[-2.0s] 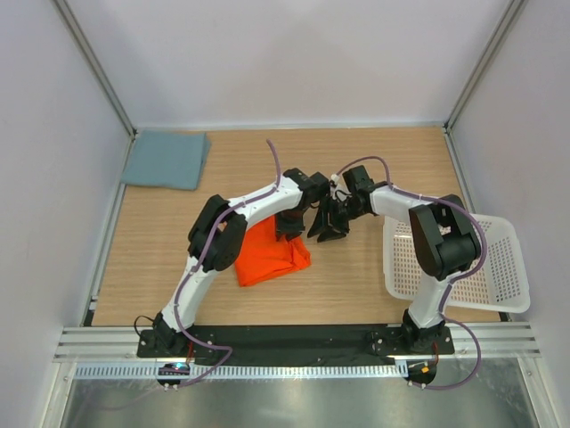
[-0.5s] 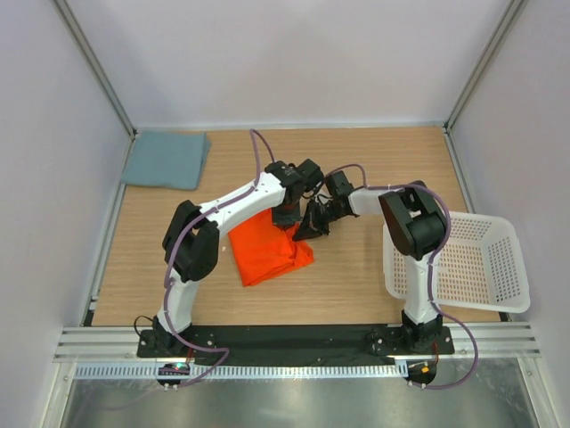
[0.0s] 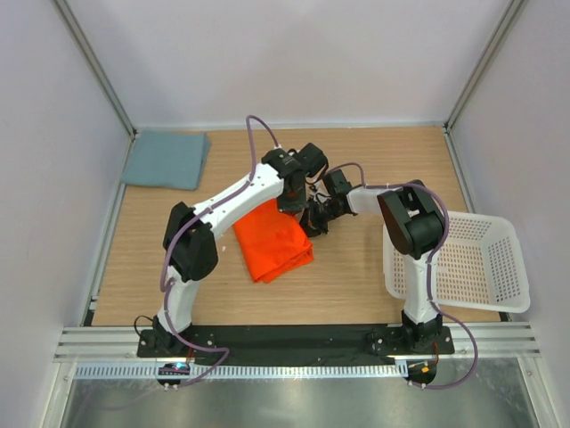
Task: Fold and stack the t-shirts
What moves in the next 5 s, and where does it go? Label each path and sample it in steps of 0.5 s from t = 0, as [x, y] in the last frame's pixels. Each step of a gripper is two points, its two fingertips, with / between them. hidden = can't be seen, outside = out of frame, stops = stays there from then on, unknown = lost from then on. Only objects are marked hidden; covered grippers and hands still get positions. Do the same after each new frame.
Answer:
robot's left gripper: [291, 213]/[291, 213] [291, 219]/[291, 219] [287, 218]/[299, 218] [268, 221]/[277, 220] [276, 256]/[279, 256] [273, 270]/[275, 270] [266, 238]/[270, 237] [264, 276]/[266, 276] [305, 264]/[309, 263] [270, 211]/[274, 210] [274, 223]/[276, 222]
robot's right gripper: [293, 239]/[293, 239] [293, 239]/[293, 239] [307, 227]/[308, 227] [305, 224]/[312, 227] [300, 240]/[302, 240] [312, 265]/[313, 266] [289, 223]/[295, 225] [276, 217]/[279, 218] [275, 201]/[283, 205] [302, 220]/[308, 222] [301, 260]/[301, 261]

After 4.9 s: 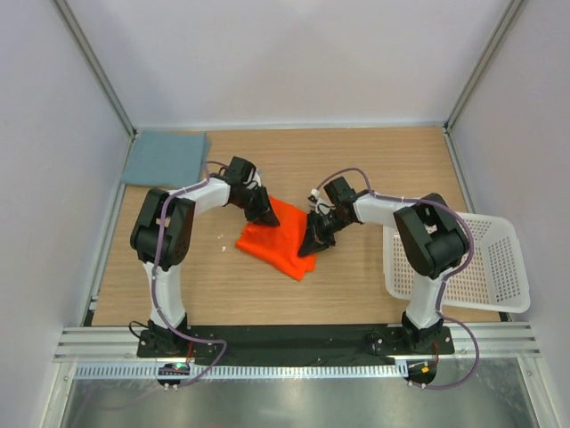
orange t-shirt: [281, 237] [281, 240] [281, 240] [283, 242] [286, 243] [288, 245] [289, 245] [290, 245] [275, 235] [220, 183] [205, 174]
robot's left gripper: [276, 224]/[278, 223] [260, 228]/[264, 226] [253, 243]/[257, 241] [246, 262]/[249, 261] [243, 236]/[252, 231] [244, 223]/[262, 214] [252, 227]/[270, 222] [266, 226]/[270, 225] [257, 221]/[258, 221] [221, 160]/[222, 160] [196, 148]/[196, 148]
robot's right gripper: [299, 255]/[300, 255] [306, 265]/[307, 265] [294, 262]/[296, 262] [304, 276]/[305, 277] [277, 258]/[279, 258] [280, 267]/[285, 268] [303, 224]/[312, 226] [316, 245]/[325, 247] [322, 256]/[331, 258] [324, 260]/[333, 262] [325, 267]/[334, 269]

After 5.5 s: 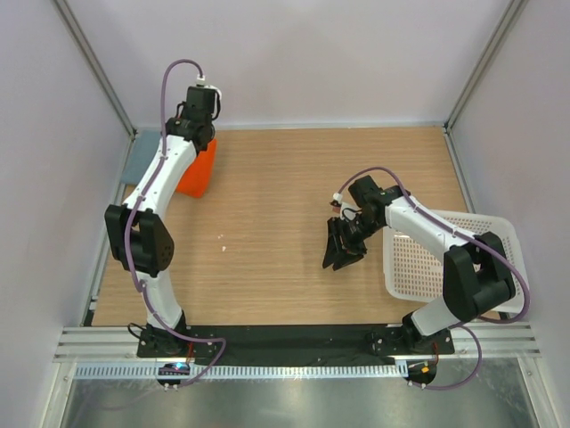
orange t-shirt: [189, 165] [185, 162] [178, 161] [172, 161] [168, 160] stops
robot's left gripper: [180, 134]/[181, 134] [176, 127]/[176, 127] [171, 128]/[171, 128] [163, 124]/[163, 124] [156, 127]/[157, 127] [149, 130]/[150, 130] [146, 138]/[147, 139] [129, 130]/[156, 131] [223, 157]/[254, 157] [250, 249]/[272, 242] [248, 266]/[254, 260]
robot's right gripper: [324, 266]/[333, 268] [323, 266]/[332, 269] [322, 265]/[332, 268] [320, 262]/[329, 265] [316, 258]/[325, 261] [313, 253]/[321, 256] [308, 245]/[317, 249] [305, 236]/[314, 239] [312, 235]/[326, 239] [294, 246]/[316, 250] [314, 273]/[328, 274]

